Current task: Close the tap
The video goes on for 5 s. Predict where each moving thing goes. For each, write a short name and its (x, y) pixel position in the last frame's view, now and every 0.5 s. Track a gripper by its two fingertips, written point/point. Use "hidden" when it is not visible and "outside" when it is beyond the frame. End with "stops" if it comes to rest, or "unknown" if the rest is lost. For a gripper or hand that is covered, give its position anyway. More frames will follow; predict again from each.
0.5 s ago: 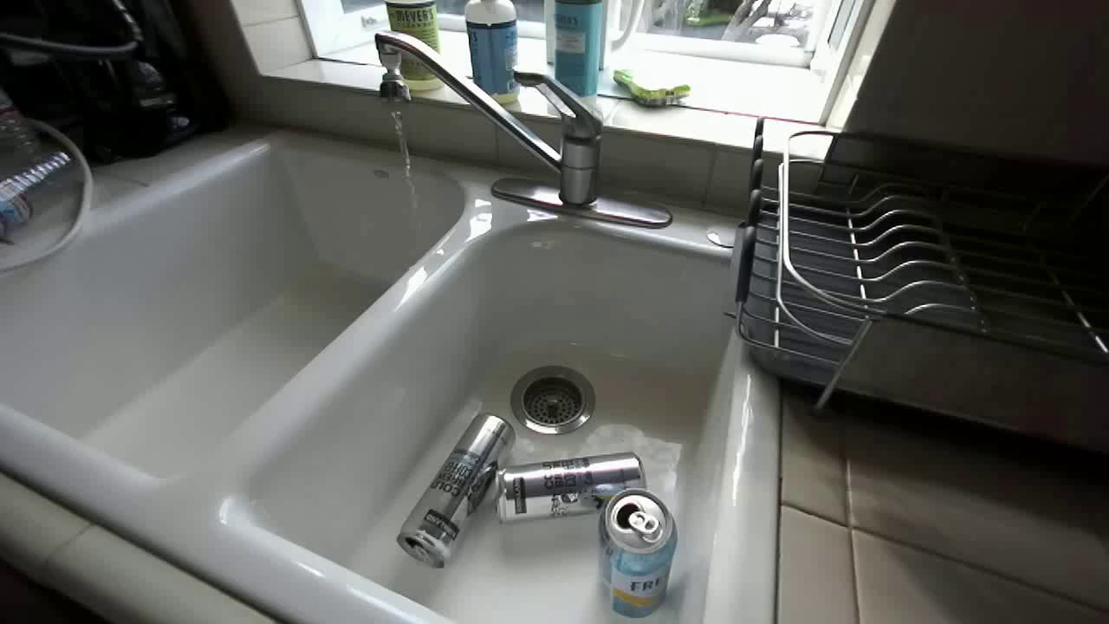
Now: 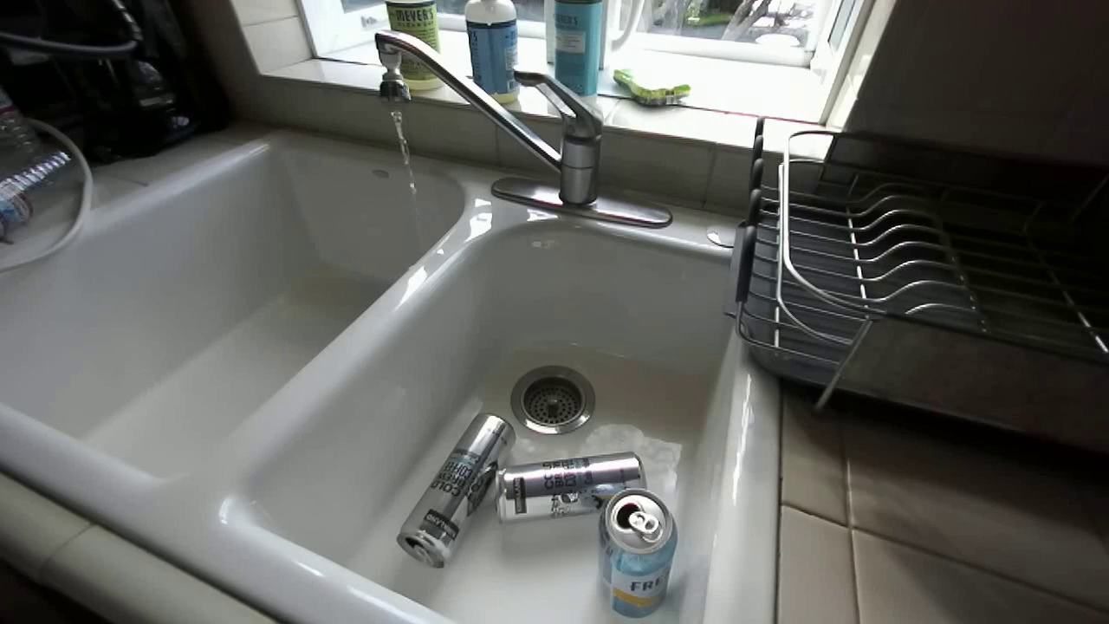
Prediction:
black robot gripper: outside outside outside outside outside outside outside (505, 18)/(516, 18) (523, 61)/(532, 61) (520, 74)/(529, 74) (517, 88)/(527, 87)

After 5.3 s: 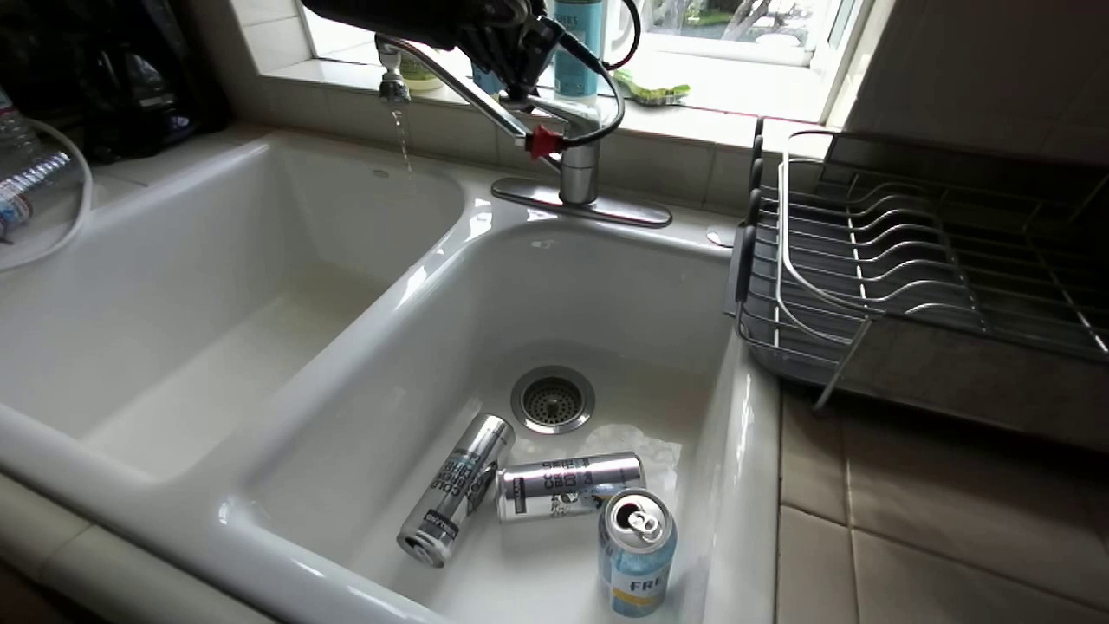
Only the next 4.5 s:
black robot gripper: (515, 97)/(525, 95) (513, 101)/(523, 99) (511, 104)/(522, 102) (512, 101)/(523, 100) (514, 99)/(524, 97) (501, 90)/(511, 88) (459, 68)/(470, 66) (380, 64)/(390, 61) outside outside

